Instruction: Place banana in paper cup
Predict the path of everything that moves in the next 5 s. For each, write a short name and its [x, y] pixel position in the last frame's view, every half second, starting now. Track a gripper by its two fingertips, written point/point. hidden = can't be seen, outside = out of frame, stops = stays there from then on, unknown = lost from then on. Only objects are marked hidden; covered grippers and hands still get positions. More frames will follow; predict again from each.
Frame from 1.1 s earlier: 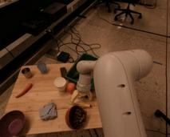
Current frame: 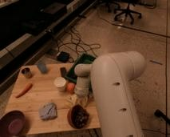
yellow banana: [77, 103] [79, 104] [78, 100] [75, 88] [72, 79] [70, 76] [68, 75] [66, 74] [64, 74] [60, 73] [58, 73]
robot's right gripper: [74, 108]/[82, 106] [79, 108]/[80, 108] [79, 104]/[80, 104] [78, 90]/[79, 90] [76, 78]/[77, 78] [76, 79]/[77, 78] [74, 78]/[75, 78] [69, 77]/[70, 77] [67, 77]/[68, 77] [63, 77]/[64, 76] [61, 77]/[63, 76]

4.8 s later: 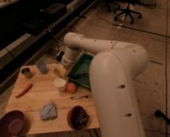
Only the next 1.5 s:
yellow banana: [59, 73] [56, 74] [54, 77] [55, 80]
robot's right gripper: [62, 77]/[63, 76] [58, 79]/[64, 75] [53, 82]/[65, 75] [55, 82]/[69, 75]

